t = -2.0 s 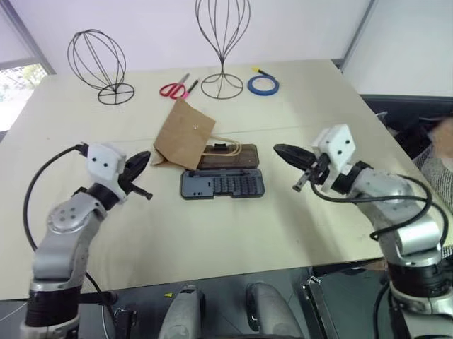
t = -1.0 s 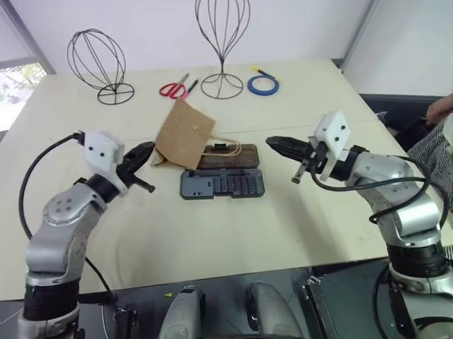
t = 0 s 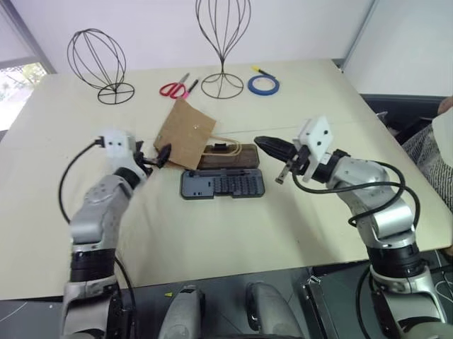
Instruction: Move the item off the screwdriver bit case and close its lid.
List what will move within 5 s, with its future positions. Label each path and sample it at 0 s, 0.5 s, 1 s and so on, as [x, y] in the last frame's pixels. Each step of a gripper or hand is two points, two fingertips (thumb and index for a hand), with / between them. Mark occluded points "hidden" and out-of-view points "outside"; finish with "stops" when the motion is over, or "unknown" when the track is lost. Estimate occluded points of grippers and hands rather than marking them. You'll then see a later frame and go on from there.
brown paper bag: [185, 136] [142, 139] [88, 143] [34, 148] [44, 157] [48, 158] stops
left gripper: [143, 141]/[171, 144] [110, 145]/[139, 146] [62, 146]/[92, 144] [14, 146]/[46, 141] [45, 140]/[89, 135] [119, 132]/[154, 136] [152, 153]/[179, 166] [156, 155]/[181, 170] [161, 154]/[186, 171] [162, 149]/[188, 166] [164, 148]/[189, 166]
right gripper: [253, 140]/[256, 138] [250, 143]/[252, 141] [246, 147]/[248, 145] [242, 151]/[244, 148] [241, 152]/[243, 149] [241, 153]/[243, 150] [242, 152]/[244, 149] [242, 150]/[245, 146] [240, 147]/[244, 142] [235, 142]/[242, 129] [228, 145]/[240, 119]
human hand: [438, 112]/[442, 114] outside outside outside outside [442, 104]/[444, 107] outside outside [436, 205]/[445, 223] [419, 204]/[435, 218] [421, 200]/[437, 216]

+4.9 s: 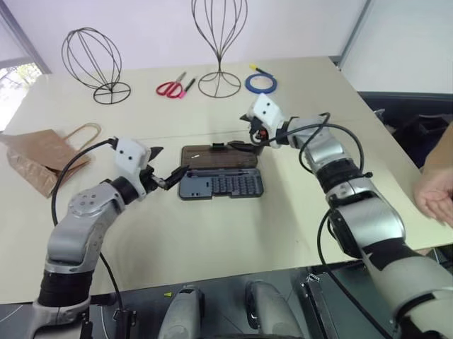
screwdriver bit case with tinted lid: [222, 172] [218, 172] [217, 172] [217, 172] [224, 186] [226, 203] [212, 202] [205, 210] stops
left gripper: [163, 148]/[189, 165] [164, 151]/[191, 168] [164, 151]/[191, 169] [166, 149]/[193, 167] [155, 142]/[182, 159] [155, 142]/[182, 159] [156, 141]/[183, 159] [156, 142]/[183, 158] [156, 143]/[184, 159] [162, 155]/[186, 169] [177, 206]/[183, 211]
right gripper: [227, 144]/[239, 118] [232, 151]/[245, 125] [238, 152]/[249, 132] [240, 149]/[246, 144] [241, 153]/[244, 150] [258, 174]/[259, 172] [241, 169]/[243, 167] [227, 175]/[229, 172] [227, 174]/[230, 168] [224, 163]/[234, 141] [224, 153]/[241, 131]
human hand: [417, 202]/[435, 218] [437, 190]/[447, 209] [413, 158]/[421, 173] [406, 138]/[411, 146] [422, 133]/[434, 134] [417, 113]/[430, 117] [442, 165]/[448, 171] [420, 165]/[432, 178] [410, 158]/[420, 175] [418, 166]/[427, 180] [429, 180]/[440, 196]

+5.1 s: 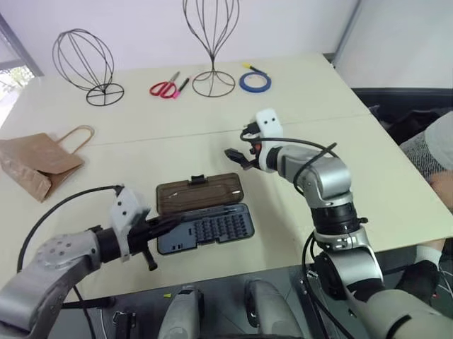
screwdriver bit case with tinted lid: [205, 213] [205, 213] [205, 213] [205, 212] [205, 211] [200, 206] [198, 206] [194, 210] [194, 209] [195, 207] [196, 206]
left gripper: [180, 216]/[182, 219] [181, 230]/[182, 233] [186, 229]/[187, 232] [189, 228]/[190, 231] [182, 230]/[183, 232] [180, 227]/[181, 229] [181, 204]/[182, 207] [166, 159]/[168, 162] [146, 143]/[148, 146] [154, 158]/[155, 162] [162, 174]/[162, 178]
right gripper: [224, 151]/[243, 129] [220, 158]/[241, 135] [221, 173]/[235, 149] [219, 178]/[223, 153] [222, 179]/[224, 165] [226, 179]/[223, 171] [222, 171]/[221, 168] [217, 172]/[217, 169] [217, 171]/[216, 164] [221, 174]/[219, 158] [224, 177]/[222, 151]
human hand: [431, 182]/[442, 199] [425, 178]/[438, 193] [408, 166]/[428, 181] [408, 167]/[428, 181] [405, 167]/[426, 182] [403, 165]/[423, 180] [405, 166]/[426, 181] [406, 165]/[426, 181] [407, 165]/[426, 180] [406, 165]/[424, 178] [404, 165]/[423, 176]

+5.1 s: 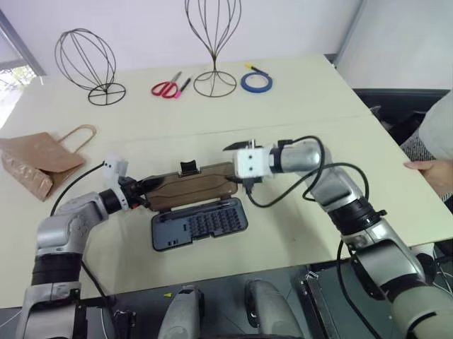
screwdriver bit case with tinted lid: [196, 206] [199, 213] [201, 221] [204, 226] [203, 226] [201, 226] [201, 226] [200, 225] [200, 223] [202, 218] [200, 215]
left gripper: [163, 177]/[163, 181] [165, 187]/[165, 190] [169, 204]/[169, 207] [171, 194]/[171, 196] [184, 181]/[184, 183] [197, 189]/[196, 191] [200, 197]/[199, 199] [202, 203]/[202, 205] [206, 200]/[205, 202] [219, 189]/[218, 191] [217, 183]/[217, 186]
right gripper: [225, 177]/[223, 150] [242, 153]/[248, 125] [253, 149]/[263, 122] [239, 168]/[247, 150] [214, 218]/[215, 210] [203, 244]/[201, 239] [202, 243]/[201, 239] [202, 243]/[201, 238] [203, 240]/[201, 236] [198, 235]/[197, 231] [206, 225]/[205, 220]
human hand: [404, 165]/[423, 176] [406, 165]/[424, 177] [409, 164]/[423, 176] outside outside outside outside outside [445, 16]/[450, 32] outside [357, 97]/[364, 101]

